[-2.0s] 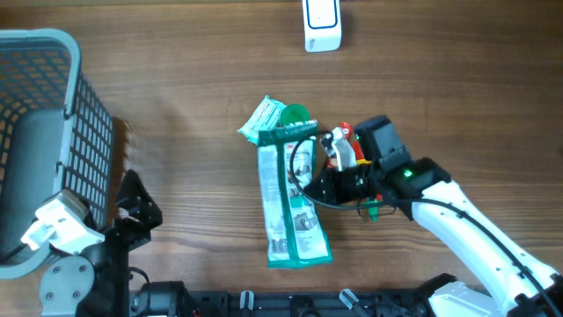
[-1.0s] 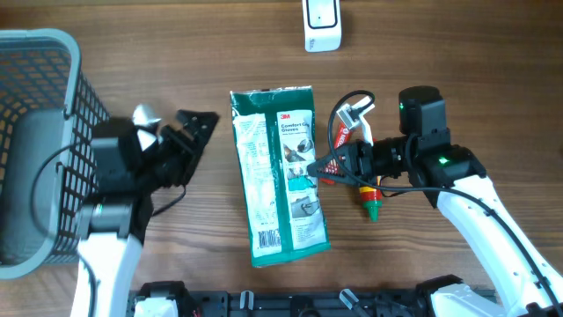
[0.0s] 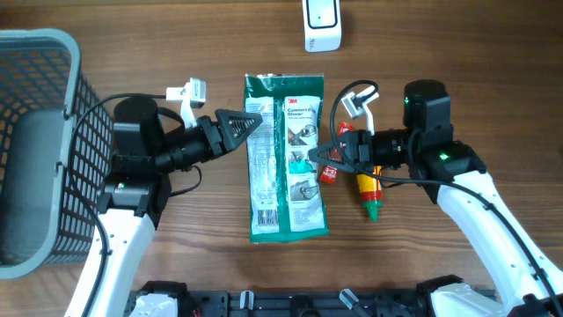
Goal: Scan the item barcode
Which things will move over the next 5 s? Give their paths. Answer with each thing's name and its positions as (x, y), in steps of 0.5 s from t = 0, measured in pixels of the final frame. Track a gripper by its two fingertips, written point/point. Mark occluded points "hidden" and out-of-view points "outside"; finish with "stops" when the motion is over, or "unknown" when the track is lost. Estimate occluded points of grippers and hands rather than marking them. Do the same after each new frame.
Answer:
green 3M gloves package: (287, 158) (278, 150) (269, 142) (264, 138) (265, 138) (273, 135) (307, 118) (340, 102) (360, 57) (369, 7) (366, 8)
robot's left gripper: (247, 126)/(259, 119) (257, 121)/(258, 120) (249, 100)/(249, 100) (248, 93)/(248, 93) (247, 88)/(247, 87) (246, 91)/(246, 91) (243, 100)/(251, 89) (228, 145)/(259, 129) (201, 142)/(244, 127) (206, 145)/(249, 131) (182, 163)/(227, 148)
robot's right gripper: (311, 155)/(311, 155) (304, 164)/(305, 162) (301, 165)/(312, 152) (299, 165)/(293, 139) (274, 181)/(267, 162) (272, 165)/(270, 151) (280, 145)/(280, 145) (326, 136)/(326, 136) (363, 70)/(364, 69) (358, 14)/(358, 13) outside

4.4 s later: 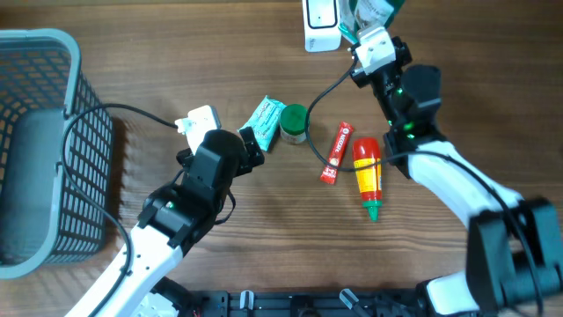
green 3M gloves package: (369, 7) (367, 8) (364, 9) (444, 35) hidden hidden (560, 99) stops
robot's left gripper: (206, 145)/(249, 130) (186, 160)/(230, 145) (180, 165)/(225, 150) stops
robot's right gripper: (361, 23)/(362, 22) outside (323, 0)/(323, 0) outside outside outside (463, 28)/(506, 44) (348, 126)/(386, 130) (350, 151)/(390, 149) (347, 152)/(375, 159) (379, 138)/(403, 171)

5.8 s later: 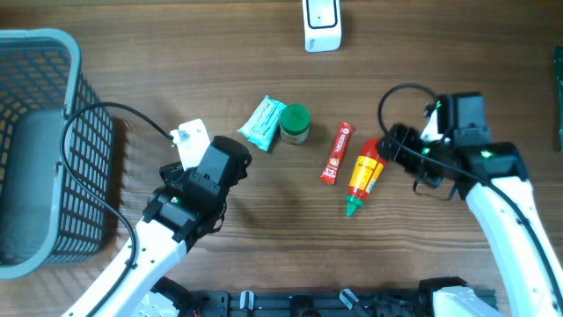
red sauce bottle with yellow label: (365, 174) (365, 175) (362, 172) (357, 167) (354, 166) (352, 166) (350, 166) (351, 166) (342, 159) (323, 153) (315, 131)
red coffee stick sachet: (337, 153) (337, 153) (337, 152) (338, 147) (342, 139) (345, 130) stops
robot's right gripper: (378, 147)/(406, 164) (375, 200)/(376, 201) (357, 201)/(358, 201) (329, 166)/(329, 166) (318, 128)/(358, 116) (359, 125)/(389, 92) (351, 175)/(367, 154) (356, 182)/(371, 166) (348, 184)/(361, 174) (330, 170)/(334, 158) (326, 151)/(329, 136)

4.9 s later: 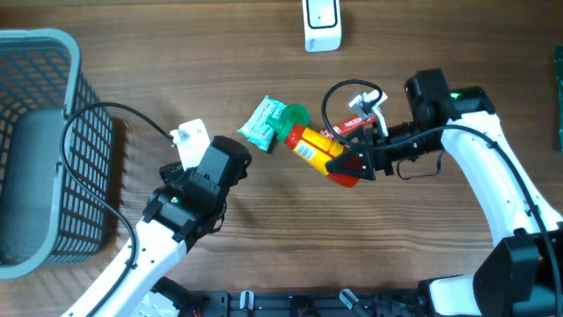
red sauce bottle with yellow label: (317, 151) (327, 79) (350, 9) hidden hidden hidden hidden (553, 132) stops
red coffee stick sachet: (346, 127) (346, 127) (346, 127) (346, 127) (346, 127) (346, 127) (346, 129) (346, 130) (354, 135) (370, 143) (383, 151)
robot's right gripper: (328, 166)/(329, 154) (337, 81)/(355, 66) (347, 13)/outside (334, 12)/outside (477, 28)/(506, 23) (555, 99)/outside (543, 27)/outside (327, 85)/(355, 101) (335, 148)/(361, 156) (353, 130)/(376, 127) (373, 148)/(384, 143)

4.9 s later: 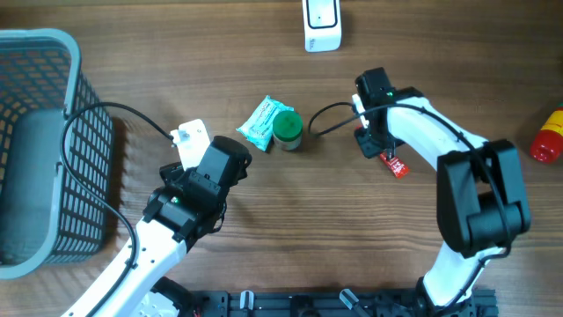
red coffee stick sachet: (384, 151) (382, 150) (381, 150) (345, 130) (330, 114) (334, 115) (356, 95) (387, 32) (411, 26) (435, 19) (548, 74)
robot's right gripper: (371, 149)/(386, 142) (370, 148)/(404, 135) (384, 152)/(385, 152) (350, 125)/(350, 125) (332, 116)/(332, 116) (331, 112)/(331, 112) (365, 86)/(365, 86) (368, 22)/(368, 22) outside outside (558, 78)/(558, 78)

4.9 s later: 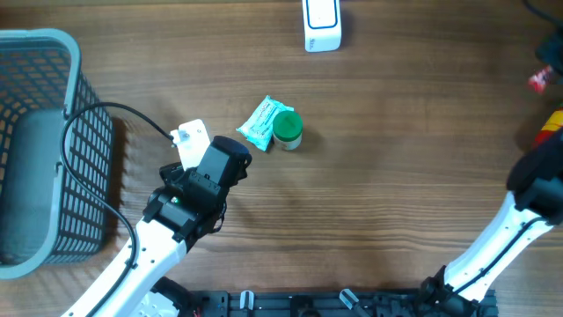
red coffee stick sachet: (550, 70) (539, 90) (535, 98) stops
small jar with green lid: (288, 130) (288, 130) (288, 130) (288, 130) (288, 130) (300, 133) (333, 132) (341, 130) (341, 130) (342, 134) (343, 138)
robot's right gripper: (560, 61)/(560, 61) (531, 75)/(561, 103) (432, 25)/(444, 62) (277, 89)/(316, 113) (282, 102)/(308, 134) (276, 126)/(298, 143) (327, 135)/(363, 130) (350, 85)/(376, 123) (337, 104)/(343, 143) (334, 123)/(344, 146) (326, 125)/(367, 134)

